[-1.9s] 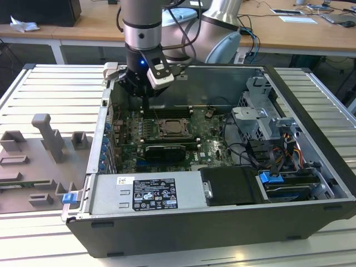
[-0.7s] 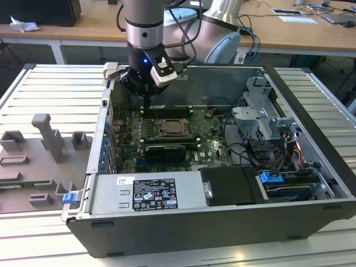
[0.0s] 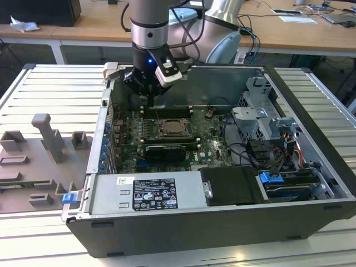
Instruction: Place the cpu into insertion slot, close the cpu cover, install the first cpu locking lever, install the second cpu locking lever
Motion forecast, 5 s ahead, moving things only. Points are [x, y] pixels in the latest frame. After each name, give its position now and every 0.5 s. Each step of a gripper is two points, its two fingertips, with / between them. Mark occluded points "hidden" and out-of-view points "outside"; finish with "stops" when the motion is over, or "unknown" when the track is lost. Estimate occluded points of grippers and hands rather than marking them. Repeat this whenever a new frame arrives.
first metal cpu locking lever: [157, 113] [160, 113] [166, 113] [169, 114] [170, 115] [170, 115] [170, 115] [170, 115] [170, 115] [171, 117] [172, 118]
gripper: [150, 107]/[150, 107] [155, 107]/[155, 107] [161, 107]/[161, 107] [168, 108]/[168, 108] [169, 108]/[169, 108] [170, 111]/[169, 111] [172, 111]/[171, 111] [173, 112]/[172, 112] [173, 112]/[173, 112] [176, 114]/[176, 114] [178, 117]/[178, 117]

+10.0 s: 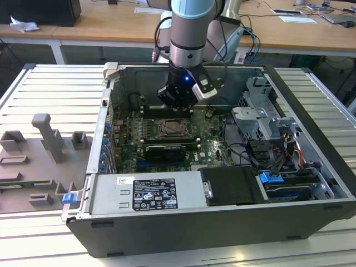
gripper: [179, 118]/[179, 118] [179, 114]/[179, 114] [180, 110]/[180, 110] [180, 113]/[180, 113] [181, 117]/[181, 117] [182, 122]/[182, 122] [182, 124]/[182, 124] [182, 126]/[182, 126] [181, 128]/[181, 128] [174, 131]/[174, 131] [167, 134]/[167, 134]

